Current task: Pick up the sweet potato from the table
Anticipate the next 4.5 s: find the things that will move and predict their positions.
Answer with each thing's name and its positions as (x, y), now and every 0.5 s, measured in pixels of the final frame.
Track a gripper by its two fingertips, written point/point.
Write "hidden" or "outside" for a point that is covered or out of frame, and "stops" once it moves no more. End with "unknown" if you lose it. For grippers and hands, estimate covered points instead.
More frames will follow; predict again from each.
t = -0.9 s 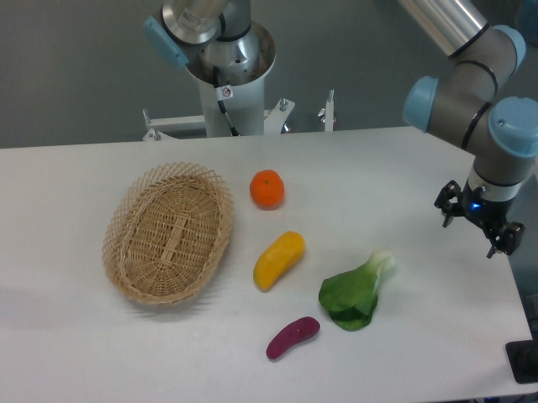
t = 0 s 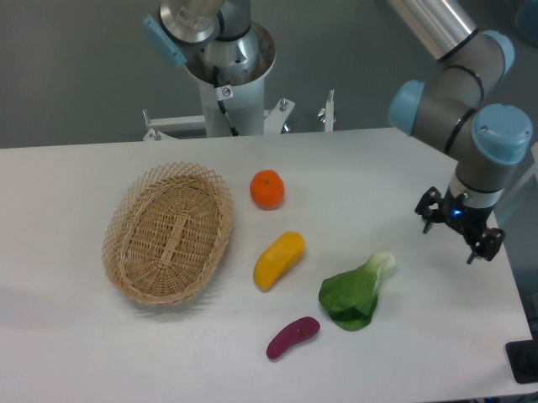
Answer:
purple sweet potato: (293, 337) (293, 337) (293, 337) (293, 337) (293, 337) (293, 337) (293, 337) (294, 338) (297, 332) (320, 304)
gripper: (473, 258)/(432, 230) (428, 274)/(385, 249) (390, 299)/(345, 275) (363, 324)/(320, 298) (345, 338)/(304, 310) (328, 350)/(290, 320) (308, 355)/(273, 325) (291, 345)/(284, 339) (290, 339)/(286, 337) (309, 308)/(305, 305)

